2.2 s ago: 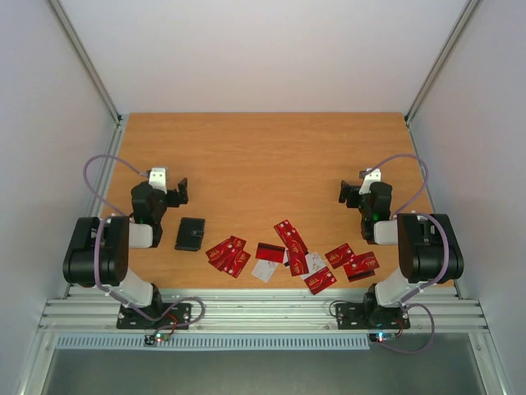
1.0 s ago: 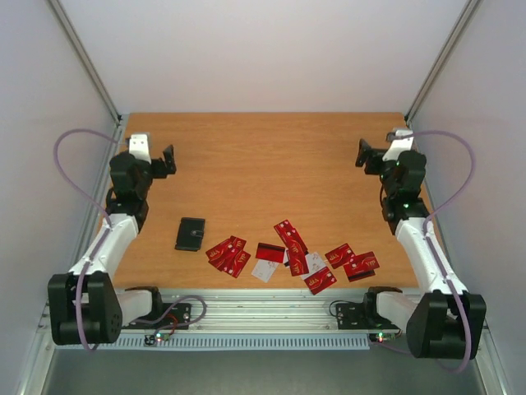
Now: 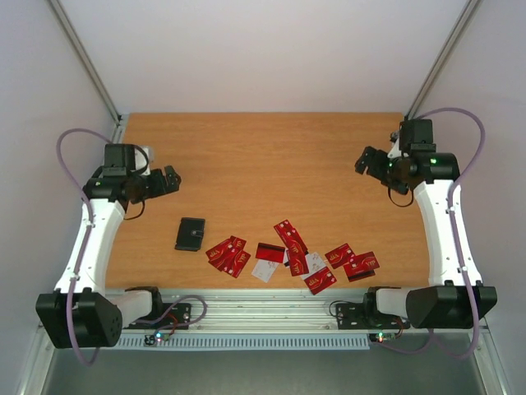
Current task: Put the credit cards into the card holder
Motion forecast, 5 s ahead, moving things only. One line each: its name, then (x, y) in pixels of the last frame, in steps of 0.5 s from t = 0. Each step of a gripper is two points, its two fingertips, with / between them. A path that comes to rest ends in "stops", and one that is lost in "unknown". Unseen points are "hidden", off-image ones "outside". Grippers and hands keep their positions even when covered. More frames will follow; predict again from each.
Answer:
black card holder: (190, 234) (190, 234) (190, 234) (190, 234) (190, 233) (194, 228) (206, 216) (225, 205) (236, 202) stops
robot's left gripper: (150, 188)/(179, 179) (171, 222)/(199, 216) (166, 233)/(193, 226) (170, 228)/(184, 222) (179, 229)/(185, 227) (184, 227)/(186, 225) (198, 206)/(200, 205) (214, 195)/(215, 195) (225, 192)/(227, 191) (232, 191)/(233, 191) (235, 191)/(236, 190)
robot's right gripper: (356, 164)/(386, 179) (322, 216)/(355, 222) (315, 218)/(347, 228) (316, 217)/(347, 226) (315, 217)/(347, 226) (309, 210)/(339, 220) (274, 202)/(300, 207) (243, 208)/(268, 212) (238, 206)/(254, 209) (241, 205)/(251, 207) (246, 205)/(250, 206)

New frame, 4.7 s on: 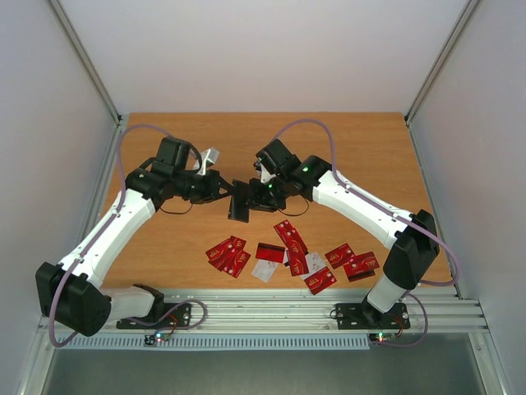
black card holder: (239, 201) (240, 199) (243, 200) (246, 199) (249, 194) (260, 175) (269, 148) (271, 139) (272, 139) (274, 140) (273, 145)
robot's left gripper: (233, 191)/(234, 190) (236, 190)/(237, 190) (236, 189)/(238, 189) (237, 189)/(238, 189) (238, 187)/(238, 187) (248, 165)/(248, 164) (253, 137)/(253, 137) (253, 129)/(253, 128) (255, 128)/(254, 127) (258, 130)/(258, 129) (261, 135)/(258, 130)
robot's right gripper: (244, 205)/(251, 207) (248, 205)/(249, 205) (251, 204)/(251, 204) (269, 210)/(270, 210) (276, 200)/(294, 205) (262, 166)/(276, 177) (274, 149)/(285, 161) (299, 120)/(299, 134) (298, 124)/(295, 133) (282, 134)/(281, 139) (281, 138)/(281, 140)

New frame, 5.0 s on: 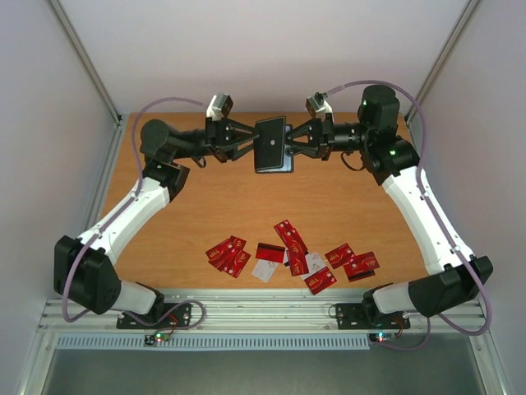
black card holder: (273, 146) (270, 182) (243, 200) (239, 204) (246, 204) stops
robot's left gripper: (261, 138)/(257, 131) (221, 181)/(236, 167) (221, 196)/(240, 193) (238, 199)/(247, 197) (237, 205)/(244, 204) (236, 209)/(242, 208) (236, 210)/(241, 210) (233, 213)/(237, 213) (224, 220)/(230, 220) (228, 232)/(235, 232) (257, 246)/(264, 248)
robot's right gripper: (281, 140)/(281, 141) (277, 174)/(279, 175) (256, 189)/(259, 190) (250, 191)/(252, 192) (256, 193)/(262, 197) (270, 192)/(282, 196) (255, 201)/(263, 204) (232, 204)/(242, 208) (227, 204)/(239, 209) (244, 204)/(258, 208) (299, 244)/(321, 254)

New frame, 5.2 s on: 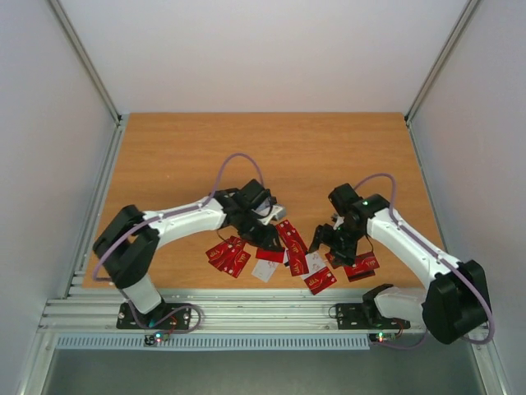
red VIP credit card: (320, 281) (320, 281) (320, 281) (320, 281) (320, 281) (320, 281) (320, 280) (320, 277) (320, 273) (319, 267) (316, 245)
robot's left gripper: (275, 248)/(281, 250) (307, 258)/(312, 260) (309, 264)/(314, 266) (310, 266)/(315, 268) (312, 270)/(316, 271) (312, 271)/(316, 272) (312, 271)/(316, 272) (311, 271)/(315, 273) (311, 272)/(315, 273) (310, 271)/(314, 272) (302, 235)/(310, 236)
robot's right gripper: (310, 251)/(332, 263) (323, 273)/(343, 289) (319, 279)/(334, 295) (315, 278)/(327, 293) (316, 280)/(326, 292) (316, 281)/(325, 292) (317, 280)/(325, 289) (318, 278)/(324, 285) (316, 270)/(321, 275) (319, 271)/(319, 272) (321, 248)/(321, 248)

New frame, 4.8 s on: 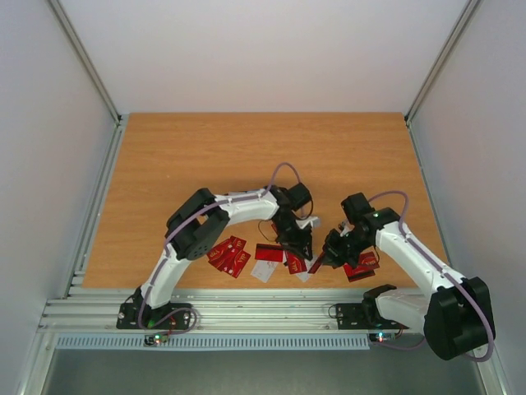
red VIP credit card: (318, 262) (312, 218) (287, 180) (278, 158) (269, 156) (260, 159) (257, 164) (253, 172) (248, 186) (243, 195) (239, 203)
robot's left gripper: (304, 258)/(311, 259) (287, 196)/(296, 196) (258, 173)/(266, 173) (250, 164)/(253, 160) (254, 154)/(253, 151) (255, 159)/(254, 157) (255, 162)/(255, 162) (251, 170)/(251, 170) (245, 184)/(246, 184) (239, 198)/(239, 198) (238, 203)/(238, 203)
robot's right gripper: (320, 262)/(320, 262) (315, 220)/(315, 220) (288, 176)/(288, 176) (281, 161)/(281, 161) (273, 158)/(273, 158) (263, 162)/(263, 162) (260, 165)/(260, 166) (273, 168)/(284, 170) (276, 172)/(292, 176) (266, 175)/(280, 181) (250, 193)/(264, 199)

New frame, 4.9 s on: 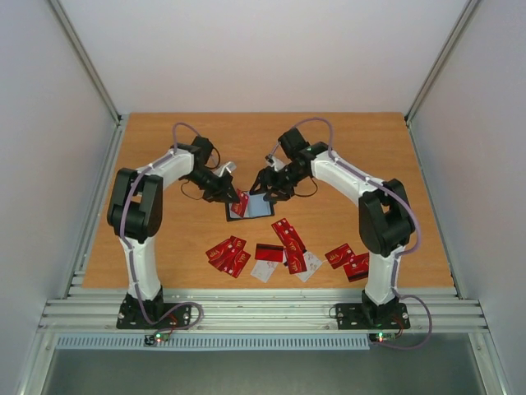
red VIP credit card: (239, 202) (239, 204) (240, 205) (241, 205) (241, 205) (242, 204) (244, 202) (245, 201) (248, 201) stops
robot's left gripper: (238, 201)/(238, 201) (237, 203)/(238, 202) (239, 204)/(240, 204) (240, 204)/(241, 204) (239, 205)/(240, 204) (240, 203)/(240, 203) (243, 201)/(243, 201) (244, 201)/(244, 201) (246, 200)/(246, 200) stops
robot's right gripper: (251, 193)/(265, 198) (247, 192)/(259, 198) (248, 196)/(260, 202) (253, 201)/(265, 206) (255, 201)/(266, 206) (255, 202)/(266, 207) (256, 203)/(267, 207) (256, 203)/(267, 208) (256, 204)/(266, 209) (257, 203)/(268, 208) (263, 203)/(274, 206)

